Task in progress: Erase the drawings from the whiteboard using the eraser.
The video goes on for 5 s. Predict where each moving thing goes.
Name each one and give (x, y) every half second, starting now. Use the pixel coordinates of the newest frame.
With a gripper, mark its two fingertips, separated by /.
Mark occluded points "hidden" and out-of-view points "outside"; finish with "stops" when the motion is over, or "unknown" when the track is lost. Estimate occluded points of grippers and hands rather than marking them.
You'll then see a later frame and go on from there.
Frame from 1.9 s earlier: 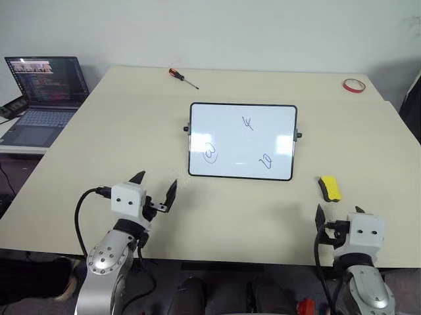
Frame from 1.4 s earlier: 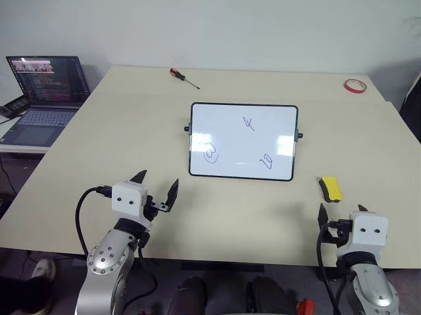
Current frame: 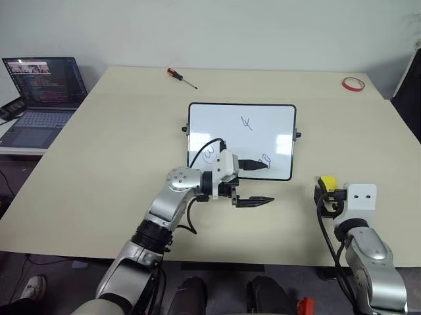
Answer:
yellow and black eraser: (330, 189) (330, 189) (330, 189) (334, 188) (328, 165) (302, 139) (258, 122) (246, 119) (250, 129) (269, 148) (291, 165)
left gripper: (268, 166)/(274, 199) (276, 164)/(283, 198) (275, 165)/(282, 198) (276, 163)/(283, 196) (238, 150)/(254, 175) (218, 143)/(239, 162) (213, 139)/(235, 157) (213, 138)/(235, 155) (211, 141)/(234, 158) (207, 146)/(229, 164) (197, 159)/(220, 178)
right gripper: (316, 184)/(349, 188) (313, 182)/(345, 185) (318, 181)/(345, 184) (325, 182)/(341, 182) (318, 158)/(336, 160) (292, 135)/(310, 135) (249, 121)/(265, 117) (238, 120)/(253, 114) (242, 130)/(257, 123) (259, 149)/(275, 142) (276, 160)/(294, 156)

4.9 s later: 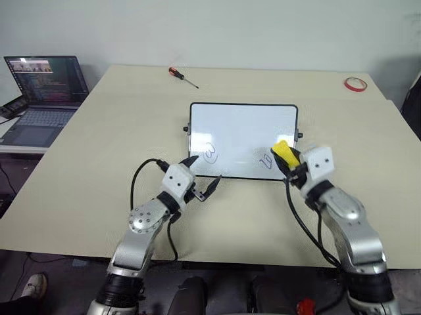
yellow and black eraser: (286, 154) (310, 209) (290, 176) (279, 165) (275, 169) (278, 171) (271, 163) (281, 169) (280, 171) (262, 161) (236, 146)
left gripper: (199, 156)/(221, 175) (188, 171)/(214, 188) (209, 170)/(229, 191) (217, 168)/(236, 192) (217, 166)/(236, 189) (218, 165)/(237, 188) (221, 165)/(239, 188) (223, 165)/(241, 189) (212, 165)/(232, 187) (193, 167)/(215, 184) (177, 167)/(202, 180)
right gripper: (271, 150)/(289, 146) (296, 203)/(314, 199) (277, 171)/(295, 165) (268, 162)/(284, 155) (265, 170)/(279, 162) (270, 174)/(282, 164) (264, 166)/(276, 156) (273, 172)/(286, 162) (272, 172)/(285, 163) (251, 161)/(266, 153) (224, 146)/(239, 138)

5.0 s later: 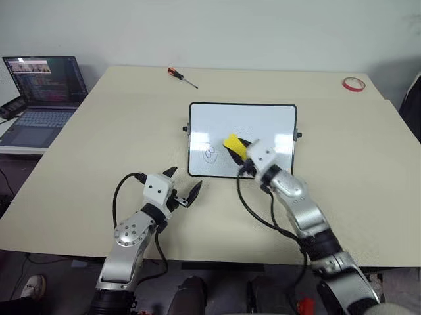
yellow and black eraser: (236, 146) (227, 146) (217, 145) (206, 159) (209, 152) (218, 139) (218, 158) (218, 161) (219, 151) (213, 158) (210, 166)
left gripper: (177, 167)/(202, 180) (177, 165)/(202, 179) (177, 163)/(203, 177) (177, 163)/(203, 177) (179, 163)/(204, 177) (181, 163)/(206, 177) (183, 162)/(208, 177) (186, 162)/(210, 177) stops
right gripper: (224, 146)/(239, 138) (217, 147)/(230, 138) (210, 148)/(221, 138) (200, 163)/(210, 152) (203, 156)/(213, 144) (211, 142)/(222, 132) (211, 161)/(221, 150) (211, 164)/(221, 153) (211, 154)/(221, 143) (206, 162)/(215, 150) (204, 170)/(213, 158)

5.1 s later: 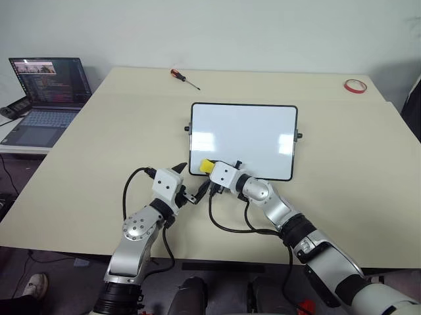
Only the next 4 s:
yellow and black eraser: (210, 168) (226, 140) (274, 158) (322, 175) (340, 185) (331, 188) (325, 190) stops
left gripper: (187, 163)/(211, 177) (190, 161)/(214, 177) (223, 165)/(239, 187) (255, 169)/(264, 197) (269, 175)/(274, 207) (265, 174)/(271, 205) (263, 173)/(268, 204) (249, 162)/(258, 191) (202, 127)/(223, 149)
right gripper: (204, 172)/(212, 160) (217, 142)/(227, 133) (264, 158)/(278, 152) (312, 174)/(329, 172) (330, 183)/(348, 183) (321, 184)/(339, 183) (314, 184)/(336, 183) (315, 177)/(347, 176) (328, 153)/(366, 154)

